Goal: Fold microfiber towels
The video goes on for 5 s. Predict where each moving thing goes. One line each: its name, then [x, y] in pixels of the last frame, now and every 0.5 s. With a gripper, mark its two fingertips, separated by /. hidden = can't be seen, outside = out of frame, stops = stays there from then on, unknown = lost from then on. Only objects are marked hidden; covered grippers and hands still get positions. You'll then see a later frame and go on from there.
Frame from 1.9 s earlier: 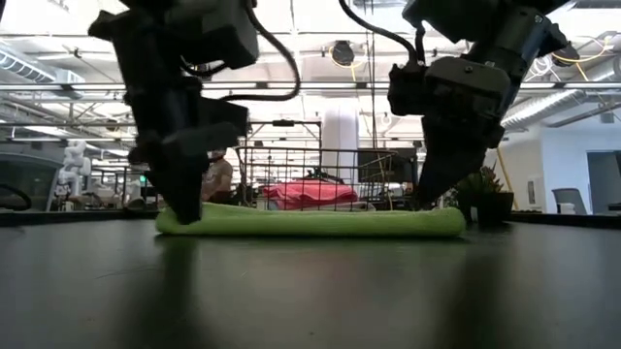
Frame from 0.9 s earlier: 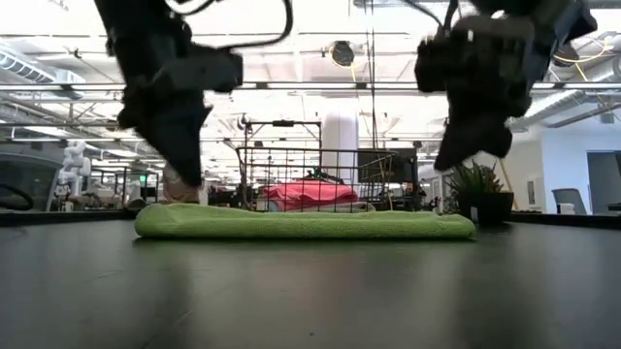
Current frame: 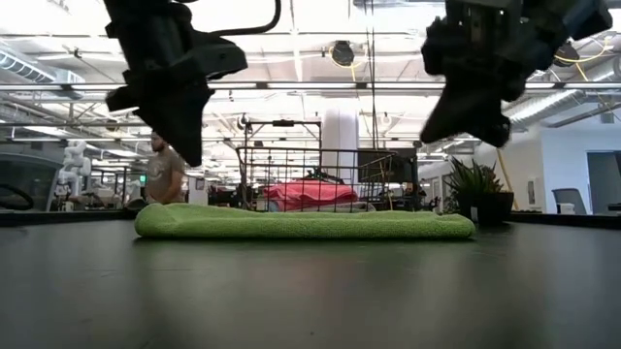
green microfiber towel: [305, 223] [305, 223] [305, 223] [303, 223] [303, 223] [303, 224] [335, 225] [376, 220] [380, 211] [341, 201] [277, 192]
left gripper: [192, 168]/[200, 165] [212, 167]/[218, 164] [222, 174]/[229, 172] [224, 174]/[231, 173] [224, 174]/[231, 173] [223, 175]/[230, 173] [222, 175]/[230, 174] [222, 175]/[230, 174] [191, 130]/[199, 129] [180, 110]/[186, 108] [158, 111]/[165, 109]
right gripper: [426, 143]/[420, 139] [447, 188]/[438, 178] [431, 199]/[417, 188] [441, 224]/[425, 219] [430, 224]/[416, 219] [426, 223]/[419, 220] [451, 224]/[445, 221] [474, 198]/[468, 195] [454, 167]/[447, 164] [378, 143]/[372, 140] [258, 126]/[251, 124]

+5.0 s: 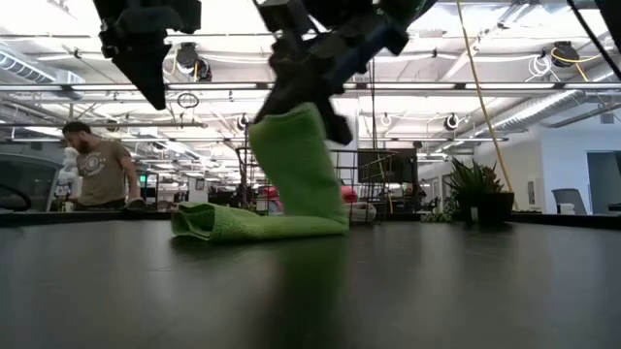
green microfiber towel: [277, 192] [235, 203] [224, 207] [213, 211] [205, 216] [203, 218] [204, 215] [201, 215] [167, 214] [158, 214] [159, 216]
left gripper: [158, 111]/[165, 109] [148, 111]/[155, 110] [148, 111]/[155, 110] [148, 111]/[155, 110] [149, 112]/[156, 110] [162, 109]/[168, 107] [198, 117]/[205, 113] [196, 188]/[205, 185] [191, 164]/[200, 161] [191, 131]/[200, 128] [198, 181]/[207, 179]
right gripper: [258, 126]/[251, 124] [194, 167]/[187, 164] [196, 172]/[189, 169] [198, 178]/[191, 175] [204, 192]/[197, 187] [208, 152]/[201, 142] [265, 99]/[259, 90] [333, 104]/[327, 98] [317, 116]/[310, 110] [317, 151]/[310, 146] [347, 70]/[342, 64]

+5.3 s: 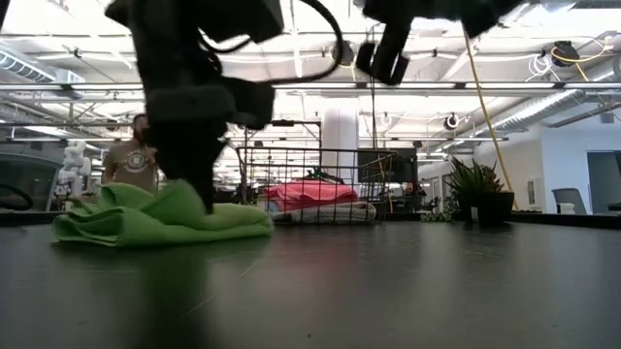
green microfiber towel: [160, 217] [221, 216] [270, 216] [269, 218] [294, 219] [347, 219] [355, 217] [355, 217] [355, 217] [353, 216] [350, 213]
left gripper: [202, 214]/[212, 213] [255, 192]/[262, 191] [286, 166]/[292, 166] [233, 130]/[239, 128] [202, 107]/[209, 104] [220, 111]/[227, 108] [280, 139]/[287, 136] [279, 158]/[286, 154] [278, 177]/[286, 173] [277, 184]/[285, 181] [276, 185]/[285, 181]
right gripper: [366, 15]/[363, 10] [372, 38]/[367, 33] [369, 73]/[363, 68] [329, 156]/[322, 151] [331, 210]/[323, 204] [382, 198]/[373, 191] [378, 121]/[370, 116] [400, 150]/[386, 145] [421, 179]/[403, 175] [418, 186]/[401, 183] [399, 179]/[386, 175]

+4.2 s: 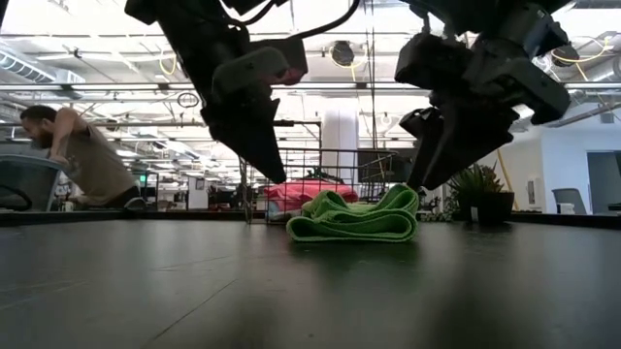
green microfiber towel: [355, 217] [352, 215] [349, 212] [343, 209] [330, 207] [323, 213] [322, 214] [323, 215] [327, 217] stops
left gripper: [278, 184]/[285, 180] [277, 185]/[285, 181] [276, 185]/[285, 181] [275, 185]/[284, 181] [276, 185]/[286, 181] [285, 184]/[293, 180] [320, 165]/[328, 160] [309, 189]/[317, 183] [283, 203]/[294, 198] [271, 188]/[278, 185] [279, 182]/[288, 177]
right gripper: [430, 190]/[409, 187] [410, 183]/[395, 180] [391, 177]/[380, 173] [374, 169]/[367, 164] [365, 155]/[357, 147] [342, 137]/[334, 129] [355, 160]/[348, 154] [362, 188]/[354, 182] [401, 211]/[392, 203] [393, 190]/[385, 183] [392, 195]/[380, 187]

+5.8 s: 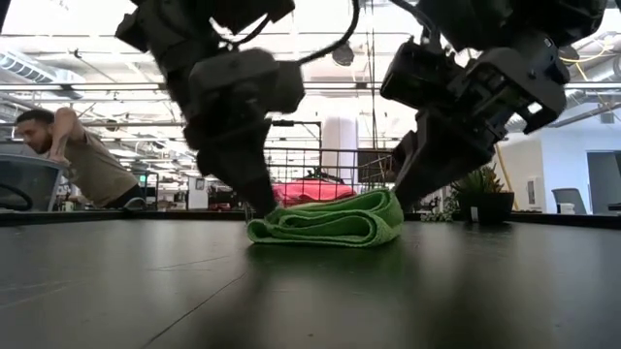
green microfiber towel: [330, 220] [330, 219] [330, 218] [332, 219] [308, 219] [304, 219] [303, 219] [305, 219] [307, 214] [304, 211] [303, 201]
left gripper: [266, 218]/[277, 212] [258, 229]/[271, 223] [258, 210]/[266, 206] [256, 207]/[266, 202] [257, 207]/[267, 202] [277, 183]/[285, 177] [274, 203]/[294, 198] [274, 213]/[296, 208] [281, 213]/[296, 209] [286, 212]/[294, 208] [297, 180]/[303, 178]
right gripper: [399, 212]/[389, 205] [402, 213]/[393, 207] [394, 181]/[387, 175] [399, 229]/[391, 208] [377, 231]/[370, 208] [374, 231]/[367, 208] [373, 231]/[367, 208] [373, 230]/[367, 210] [373, 229]/[367, 217] [372, 229]/[366, 222] [359, 179]/[354, 173]

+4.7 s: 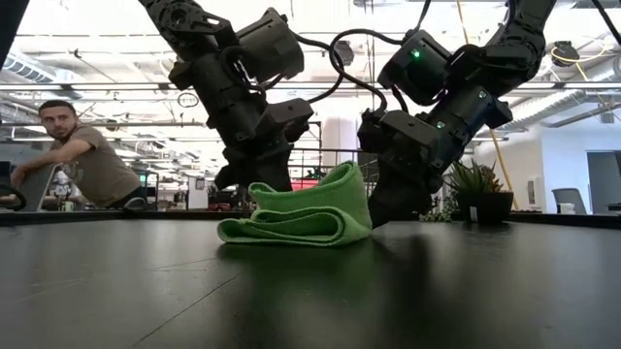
green microfiber towel: [302, 210] [305, 195] [312, 128] [287, 125] [269, 130] [279, 167] [305, 173] [317, 176] [327, 179] [331, 182] [335, 185]
left gripper: [286, 211]/[293, 208] [304, 159]/[310, 157] [307, 79]/[312, 75] [287, 81]/[292, 78] [274, 90]/[278, 88] [288, 129]/[293, 126] [316, 146]/[322, 142] [310, 138]/[322, 134] [267, 76]/[275, 70] [224, 93]/[235, 88] [181, 110]/[196, 106]
right gripper: [372, 229]/[366, 222] [351, 145]/[345, 140] [319, 78]/[313, 72] [301, 88]/[296, 83] [290, 103]/[284, 98] [304, 139]/[298, 134] [343, 161]/[338, 156] [361, 165]/[351, 156] [367, 170]/[356, 161] [359, 155]/[350, 148] [351, 141]/[344, 135]

